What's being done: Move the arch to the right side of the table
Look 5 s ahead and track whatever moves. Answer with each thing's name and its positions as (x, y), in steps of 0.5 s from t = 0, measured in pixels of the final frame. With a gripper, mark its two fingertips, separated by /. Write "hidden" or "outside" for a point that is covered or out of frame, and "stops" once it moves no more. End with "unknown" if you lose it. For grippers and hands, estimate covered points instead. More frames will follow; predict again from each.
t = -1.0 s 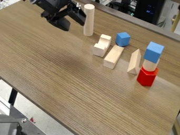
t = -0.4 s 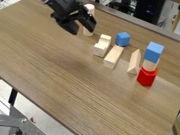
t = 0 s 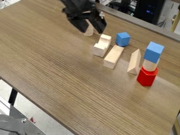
wooden arch block: (102, 45) (102, 45) (102, 45) (103, 45) (103, 46) (103, 46) (103, 45) (110, 31) (121, 21) (144, 28) (152, 38)
wooden rectangular block: (114, 57) (114, 57) (114, 57) (114, 57) (113, 57) (113, 57) (110, 58) (109, 60) stops
black robot gripper: (84, 31)/(101, 32) (87, 32)/(104, 37) (90, 32)/(106, 42) (92, 36)/(108, 46) (94, 41)/(110, 50) (96, 45)/(110, 53) (96, 46)/(107, 52) (103, 28)/(115, 35) (114, 16)/(129, 25) (137, 23)/(152, 33) (146, 33)/(160, 45)

